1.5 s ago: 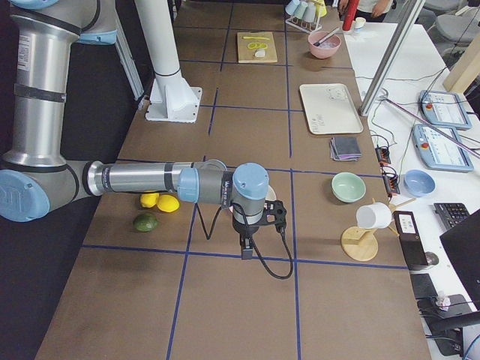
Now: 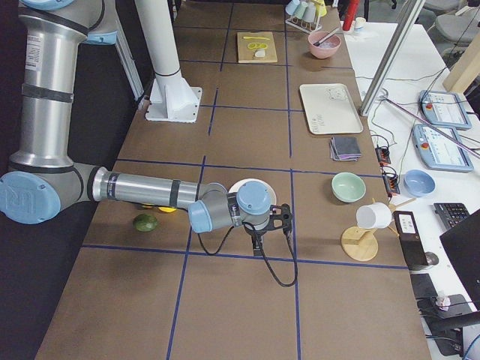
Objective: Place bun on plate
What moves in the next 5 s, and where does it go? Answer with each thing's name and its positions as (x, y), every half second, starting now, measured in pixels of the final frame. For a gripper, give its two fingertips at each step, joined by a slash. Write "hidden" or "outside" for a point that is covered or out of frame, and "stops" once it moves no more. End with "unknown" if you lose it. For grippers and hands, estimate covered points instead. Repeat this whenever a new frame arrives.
cream round plate: (252, 196) (252, 196) (252, 196) (251, 190) (250, 183) (251, 169) (258, 138) (264, 108) (261, 103) stops
robot's right gripper: (258, 222)/(259, 247) (254, 211)/(254, 234) (249, 213)/(250, 232) (248, 216)/(249, 228) (249, 216)/(249, 217) (260, 187)/(260, 188) (274, 141)/(274, 142) (269, 117)/(269, 118) (258, 115)/(258, 116) (265, 114)/(264, 122) (293, 126)/(294, 142)

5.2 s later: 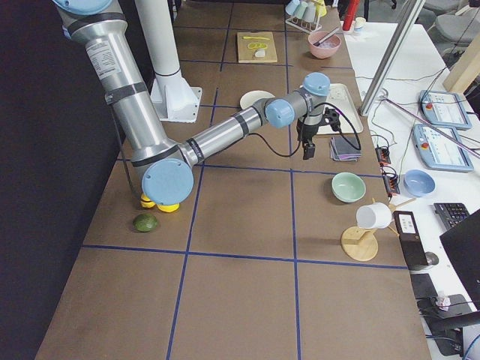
small white bun: (259, 53) (259, 53) (259, 53) (259, 53) (259, 53) (259, 53) (259, 53) (259, 53) (260, 61) (262, 87) (262, 104)
robot's left gripper: outside outside outside (269, 18)/(268, 24) (264, 41)/(264, 48) (263, 49)/(262, 57) (262, 52)/(261, 58) (263, 55)/(263, 57) (272, 62)/(272, 64) (273, 90)/(273, 92) (266, 105)/(266, 108)
robot's right gripper: (300, 139)/(305, 157) (278, 195)/(288, 217) (247, 226)/(253, 252) stops

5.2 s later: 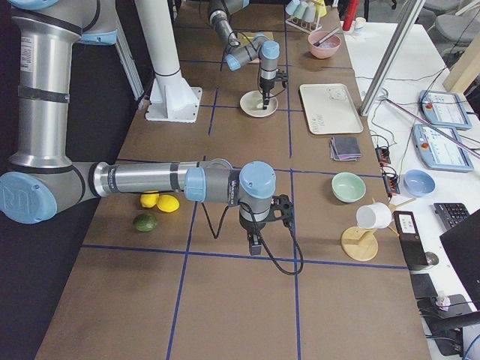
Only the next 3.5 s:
robot's left gripper: (265, 105)/(265, 109) (267, 98)/(268, 107) (277, 77)/(278, 85) (286, 36)/(284, 42) (284, 6)/(280, 11) outside outside outside

